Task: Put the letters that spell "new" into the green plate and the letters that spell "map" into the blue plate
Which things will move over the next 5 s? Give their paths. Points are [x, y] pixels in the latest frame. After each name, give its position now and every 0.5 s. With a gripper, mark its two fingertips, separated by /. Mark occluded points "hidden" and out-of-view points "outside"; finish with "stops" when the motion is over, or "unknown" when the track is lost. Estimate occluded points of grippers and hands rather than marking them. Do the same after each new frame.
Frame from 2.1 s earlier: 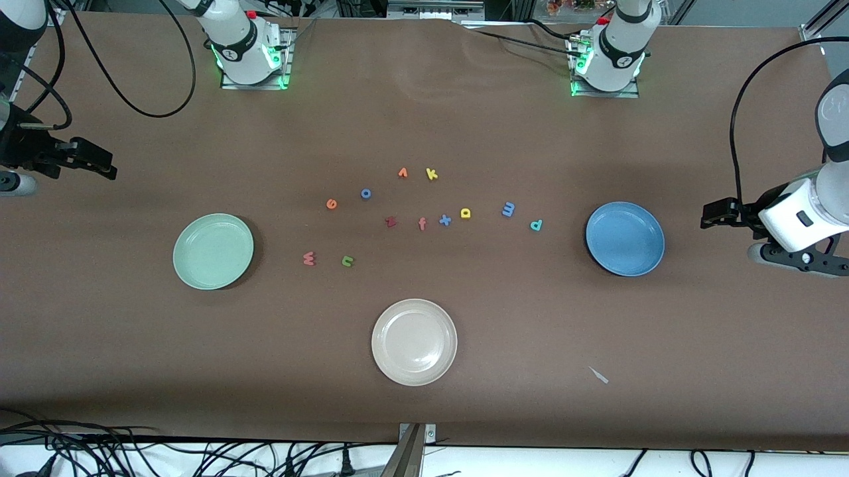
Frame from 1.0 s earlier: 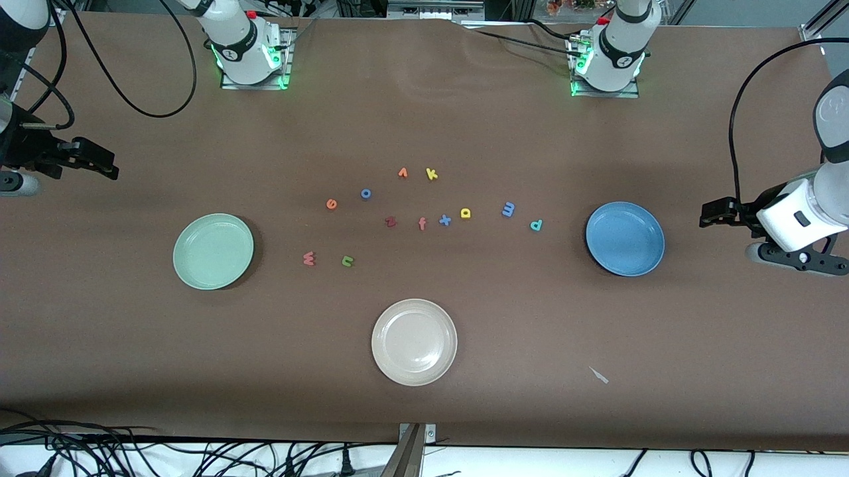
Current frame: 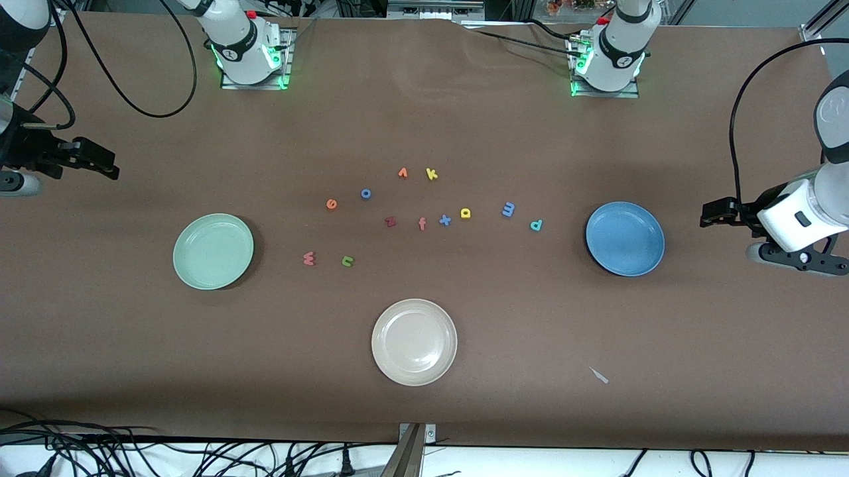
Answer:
robot's left gripper: [703, 222]/[751, 232] [703, 222]/[751, 232] [697, 222]/[745, 232] [696, 222]/[744, 231] [696, 222]/[743, 231] [696, 222]/[743, 231] [695, 222]/[743, 231] [694, 221]/[742, 231] [694, 221]/[741, 230] [650, 217]/[696, 224] [592, 222]/[633, 225]

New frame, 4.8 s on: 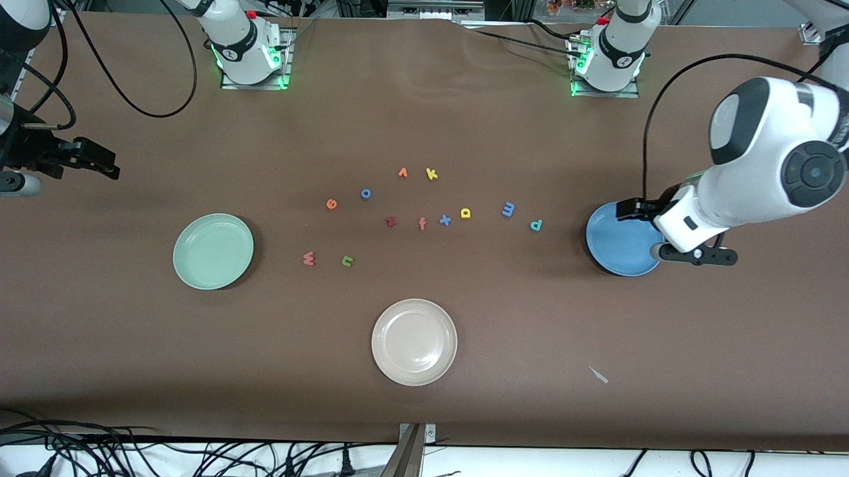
robot's left gripper: [620, 216]/[663, 220] [564, 225]/[602, 227] [524, 223]/[557, 224] [523, 220]/[552, 221] [522, 217]/[547, 218] [523, 217]/[545, 217] [524, 218]/[547, 219] [524, 222]/[548, 222] [527, 226]/[546, 225] stops
robot's right gripper: [65, 174]/[116, 175] [65, 174]/[116, 175] [65, 174]/[117, 175] [66, 174]/[117, 175] [73, 178]/[123, 178] [154, 203]/[201, 196] [217, 230]/[260, 228] [269, 246]/[306, 247] [279, 254]/[314, 255] [289, 259]/[322, 260] [296, 260]/[323, 260]

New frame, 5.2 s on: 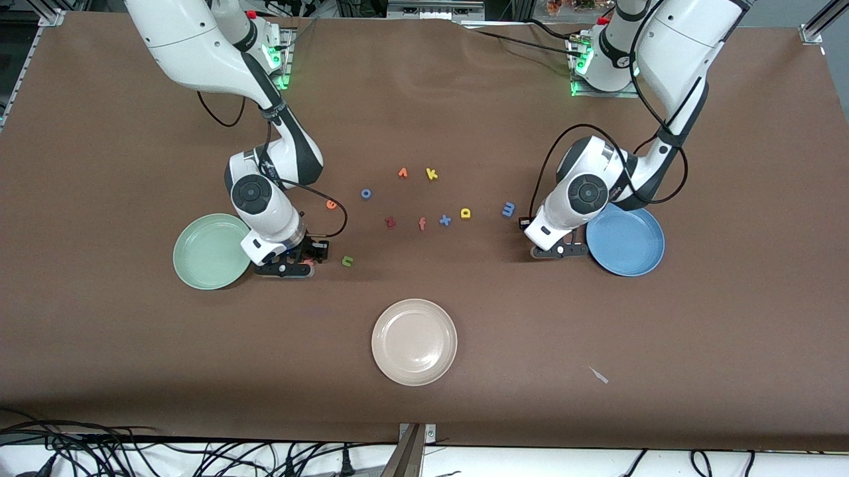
pink letter w: [309, 258] [306, 257] [297, 255] [233, 235] [221, 232] stops
robot's left gripper: [530, 229]/[541, 229] [531, 229]/[541, 229] [580, 228]/[591, 227] [613, 233]/[624, 234] [598, 234]/[625, 236] [534, 214]/[570, 214] [501, 203]/[532, 203] [496, 211]/[527, 210] [497, 211]/[520, 211] [502, 212]/[512, 212] [527, 218]/[537, 217]
robot's right gripper: [300, 260]/[320, 261] [305, 261]/[315, 261] [293, 252]/[303, 253] [230, 233]/[241, 233] [206, 227]/[219, 226] [230, 222]/[263, 225] [281, 211]/[313, 219] [310, 199]/[341, 207] [314, 197]/[345, 204] stops

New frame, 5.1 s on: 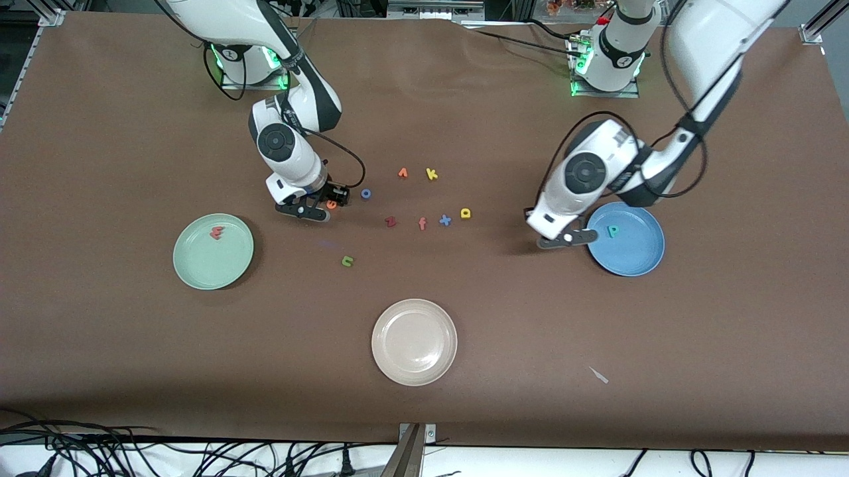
orange letter e: [332, 204] [332, 204] [322, 209] [279, 223] [240, 233] [237, 240] hidden [237, 240] stops
robot's left gripper: [542, 220]/[552, 219] [610, 227]/[621, 226] [636, 238]/[647, 238] [617, 240]/[647, 239] [546, 225]/[582, 216] [479, 218]/[511, 205] [457, 219]/[484, 204] [457, 217]/[480, 204] [455, 217]/[475, 206] [456, 215]/[469, 208] [459, 215]/[467, 210]
robot's right gripper: [322, 200]/[342, 204] [329, 202]/[338, 204] [325, 206]/[334, 208] [275, 220]/[285, 221] [224, 230]/[236, 229] [210, 237]/[242, 236] [250, 239]/[286, 246] [293, 250]/[326, 264] [325, 259]/[355, 275] [334, 257]/[363, 272] [338, 257]/[361, 269]

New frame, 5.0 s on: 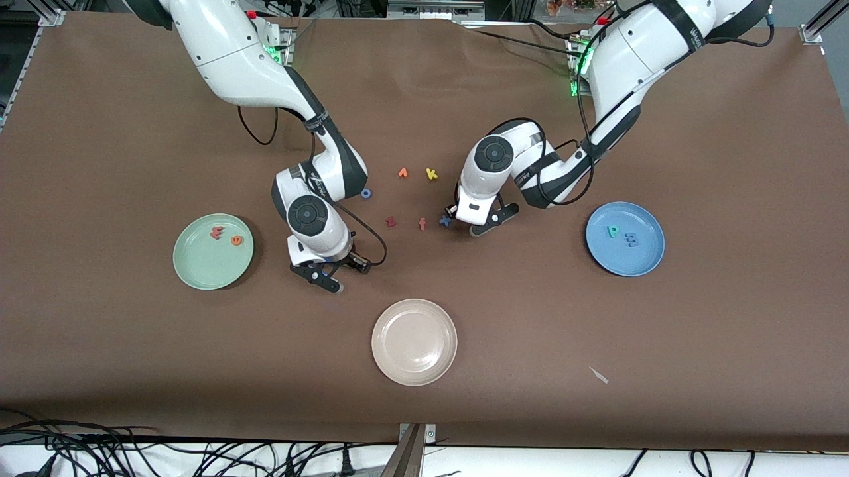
robot's left gripper: [459, 214]/[467, 210] [497, 231]/[506, 225] [588, 235]/[599, 231] [605, 238]/[615, 235] [600, 248]/[625, 240] [635, 251]/[676, 238] [663, 250]/[709, 238] [689, 239]/[736, 235] [689, 238]/[736, 239] stops
robot's right gripper: [338, 257]/[361, 269] [343, 260]/[357, 267] [344, 261]/[352, 266] [287, 251]/[297, 253] [228, 233]/[239, 233] [198, 234]/[225, 233] [188, 213]/[227, 212] [168, 190]/[213, 186] [111, 170]/[164, 166] [75, 146]/[128, 143] [73, 145]/[127, 142]

